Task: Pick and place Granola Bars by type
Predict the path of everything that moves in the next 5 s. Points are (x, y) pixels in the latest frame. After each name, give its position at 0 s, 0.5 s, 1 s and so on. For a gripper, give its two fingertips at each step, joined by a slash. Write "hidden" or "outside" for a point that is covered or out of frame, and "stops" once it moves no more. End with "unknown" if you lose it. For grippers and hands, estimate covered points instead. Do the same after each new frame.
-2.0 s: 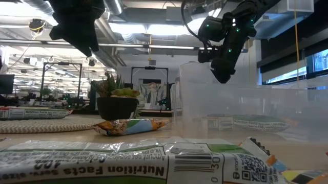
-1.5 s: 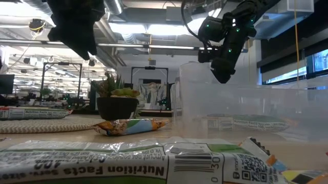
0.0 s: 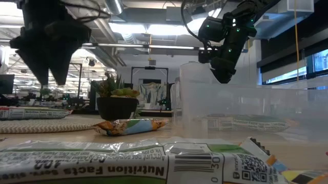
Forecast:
red and white granola bar: (32, 113) (32, 113) (32, 113) (33, 113) (33, 112) (67, 85) (122, 41) (168, 4) (175, 3) (183, 11) (191, 20)
robot's left gripper: (46, 86)/(61, 86) (37, 102)/(52, 108) (34, 123)/(48, 127) (39, 119)/(48, 121) (44, 119)/(48, 120) (57, 108)/(61, 107) (146, 37)/(150, 32) outside outside outside outside
robot's right gripper: (211, 96)/(213, 96) (211, 96)/(213, 96) (211, 96)/(213, 96) (211, 96)/(213, 96) (212, 95)/(213, 96) (205, 76)/(205, 78) (197, 42)/(191, 52) outside/(172, 9) outside outside (179, 17)/(177, 23)

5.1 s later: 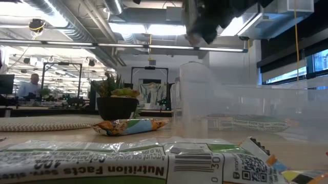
red and white granola bar: (192, 21) (217, 66) (223, 78) (226, 82) (229, 86) (231, 96) (234, 106) (236, 115) (236, 118) stops
orange and blue granola bar: (131, 126) (131, 126) (131, 126) (131, 126) (131, 126) (130, 125) (128, 124) (127, 123) (159, 76) (199, 18) (231, 36)
robot's left gripper: outside (156, 32)/(163, 20) (150, 56)/(158, 44) (135, 100)/(146, 92) (126, 123)/(137, 119) (120, 129)/(130, 127) (117, 137)/(126, 138) (118, 135)/(121, 135) (143, 84)/(146, 81) (200, 25)/(202, 19) (228, 47)/(232, 43)
robot's right gripper: (186, 33)/(185, 37) (218, 81)/(217, 83) (231, 103)/(229, 103) (231, 104)/(230, 104) (232, 104)/(231, 104) (235, 103)/(231, 104) (235, 103)/(231, 104) (235, 103)/(231, 104) (230, 88)/(227, 91) (229, 69)/(225, 74) (234, 63)/(230, 69)

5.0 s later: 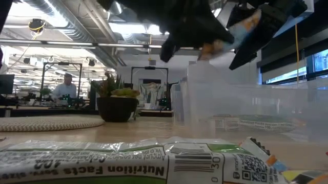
orange and blue granola bar: (231, 36) (237, 66) (248, 97) (259, 127) stops
red and blue granola bar: (2, 140) (2, 140) (2, 140) (2, 140) (2, 140) (2, 139) (3, 138) (6, 137) (10, 136) (24, 123) (120, 63)
robot's left gripper: (228, 47)/(232, 43) (230, 76)/(234, 72) (230, 78)/(238, 68) (200, 23)/(204, 6) (82, 37)/(59, 23) (5, 84)/outside outside outside outside (14, 146)/outside (140, 65)/(141, 62)

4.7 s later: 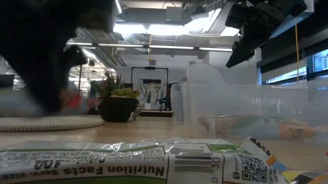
red and blue granola bar: (44, 103) (170, 37) (203, 47) (210, 78) (211, 86) hidden hidden hidden hidden hidden hidden
robot's left gripper: (59, 115)/(54, 115) (181, 36)/(183, 33) (212, 41)/(214, 39) (212, 82)/(214, 82) (213, 84)/(215, 83) (214, 81)/(220, 79) (220, 50)/(225, 42) (237, 13)/outside outside outside outside
robot's right gripper: (231, 61)/(227, 67) (232, 50)/(228, 58) (242, 32)/(239, 43) (243, 32)/(241, 44) (236, 17)/(233, 28) (234, 0)/(231, 13) outside outside outside outside outside

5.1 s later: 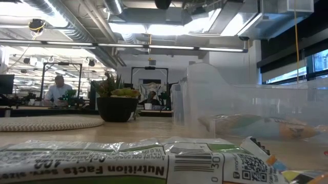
red and white granola bar: hidden hidden hidden hidden hidden (204, 6) (210, 32) (226, 76) (234, 99) hidden hidden
robot's left gripper: outside outside outside outside outside outside (152, 37)/(143, 9) (148, 51)/(142, 32) (162, 51)/(165, 37) (170, 66)/(174, 52) (162, 32)/(166, 6)
robot's right gripper: outside outside outside outside outside (226, 9)/(222, 10) (222, 34)/(218, 35) (230, 85)/(227, 85) (233, 96)/(230, 96) (233, 96)/(228, 95) (233, 96)/(227, 95)

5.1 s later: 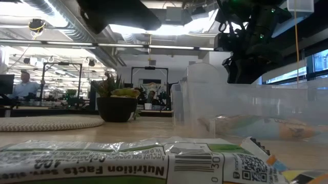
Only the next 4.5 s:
white, green and orange granola bar: (146, 164) (144, 164) (142, 165) (145, 153) (165, 91) (185, 29) (220, 46) (244, 77) (251, 80) (253, 76)
robot's left gripper: (160, 26)/outside (150, 52)/(148, 20) (134, 174)/outside outside (154, 124)/(154, 130) (188, 20)/(192, 16) (225, 49)/(229, 47) (254, 76)/(259, 74) (252, 95)/(257, 94) (257, 75)/(262, 73)
robot's right gripper: (233, 96)/(227, 95) (232, 95)/(226, 94) (228, 94)/(223, 93) (228, 94)/(223, 93) (220, 84)/(216, 84) (220, 55)/(216, 60) (254, 34)/(249, 42) (288, 43)/(278, 53) (288, 42)/(278, 52) (286, 39)/(276, 50)

